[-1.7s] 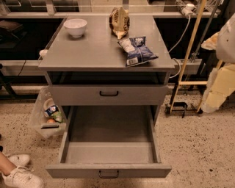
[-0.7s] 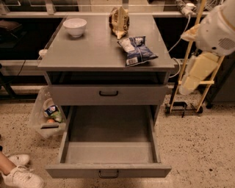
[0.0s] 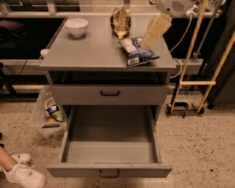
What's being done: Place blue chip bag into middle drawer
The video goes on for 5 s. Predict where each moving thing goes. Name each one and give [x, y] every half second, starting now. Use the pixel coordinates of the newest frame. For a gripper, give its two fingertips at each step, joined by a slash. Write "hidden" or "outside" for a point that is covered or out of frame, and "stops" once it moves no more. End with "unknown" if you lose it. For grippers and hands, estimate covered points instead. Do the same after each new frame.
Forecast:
blue chip bag: [137, 51] [137, 51] [137, 51] [137, 51] [137, 51] [137, 51] [137, 51] [141, 50] [142, 50] [139, 50] [139, 50]
robot gripper with yellow fingers: [144, 48]/[150, 1] [124, 31]/[134, 0] [114, 29]/[124, 0] [105, 39]/[115, 4] [93, 54]/[102, 17] [100, 71]/[108, 36] [103, 72]/[111, 38] [110, 67]/[117, 32] [124, 57]/[133, 20] [132, 51]/[144, 12] [129, 53]/[141, 17]

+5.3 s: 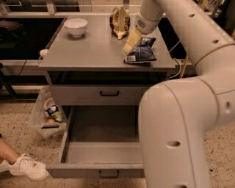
blue chip bag: [139, 50] [142, 49] [142, 50] [142, 49] [143, 48] [145, 42] [150, 28] [171, 17] [175, 14] [174, 32] [167, 57]
robot gripper with yellow fingers: [125, 54]/[137, 21] [120, 62]/[131, 33] [121, 62]/[131, 36] [124, 59]/[131, 39] [128, 51]/[133, 40] [133, 41]/[135, 36] [137, 25]/[140, 19] [158, 8]/[161, 4] [161, 3]/[164, 0] [160, 23]/[163, 17] [155, 48]/[157, 41]

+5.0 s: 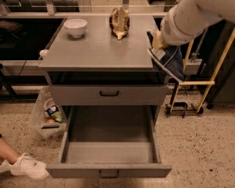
blue chip bag: [167, 57] [163, 65] [148, 84] [129, 109] [124, 119] [127, 126] [133, 142] [134, 147] [135, 149] stops
robot gripper with yellow fingers: [155, 48]/[157, 41] [151, 56]/[154, 50] [138, 76]/[141, 70] [121, 101]/[124, 96] [117, 111]/[120, 106] [120, 118]/[122, 113] [126, 135]/[129, 131] [128, 140]/[130, 136] [129, 142]/[132, 138] [129, 144]/[133, 139] [126, 144]/[134, 137]

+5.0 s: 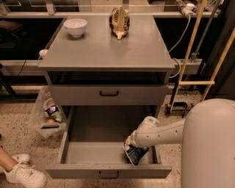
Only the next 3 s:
robot gripper with yellow fingers: [126, 144]/[134, 137] [119, 141]/[138, 131] [120, 140]/[139, 129] [126, 131]/[144, 121] [132, 118]/[151, 109] [138, 111]/[158, 102] [152, 90]/[173, 79]

